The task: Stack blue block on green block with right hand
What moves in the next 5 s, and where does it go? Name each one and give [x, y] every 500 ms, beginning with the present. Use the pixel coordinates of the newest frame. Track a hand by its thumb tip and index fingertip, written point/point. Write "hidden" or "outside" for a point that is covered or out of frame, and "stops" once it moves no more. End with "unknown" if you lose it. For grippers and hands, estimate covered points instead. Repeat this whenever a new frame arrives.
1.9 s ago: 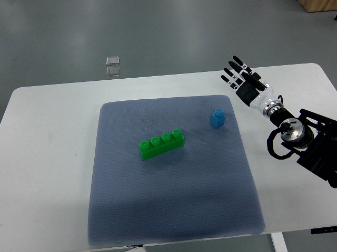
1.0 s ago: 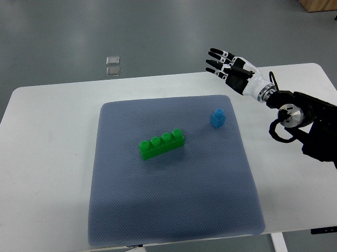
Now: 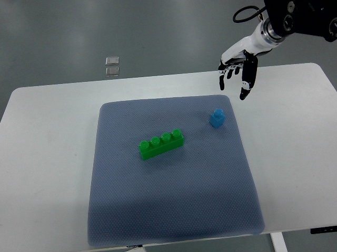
blue block: [217, 119] [217, 119] [217, 119] [217, 119] [218, 119] [218, 119] [215, 107] [189, 101] [168, 114] [162, 123] [164, 128]
right robot hand: [242, 99]/[222, 89] [222, 108]/[207, 95] [221, 120]/[209, 106] [222, 124]/[211, 113] [222, 124]/[212, 115] [222, 122]/[212, 115] [219, 111]/[209, 103] [194, 106]/[182, 98] [172, 119]/[160, 110] [166, 127]/[154, 119] [168, 132]/[157, 124]

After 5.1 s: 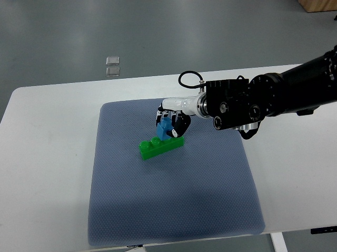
right robot hand: [168, 133]/[157, 125] [170, 134]/[159, 125] [171, 134]/[160, 127] [171, 136]/[161, 128] [172, 136]/[162, 128] [173, 135]/[162, 127] [173, 136]/[162, 127] [172, 136]/[161, 128] [171, 138]/[161, 129] stops

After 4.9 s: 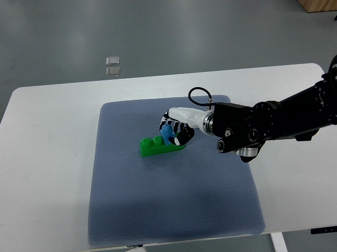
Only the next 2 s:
right robot hand: [171, 140]/[161, 130] [171, 140]/[162, 131] [169, 144]/[157, 129] [157, 125]/[148, 108] [167, 67]/[168, 47]

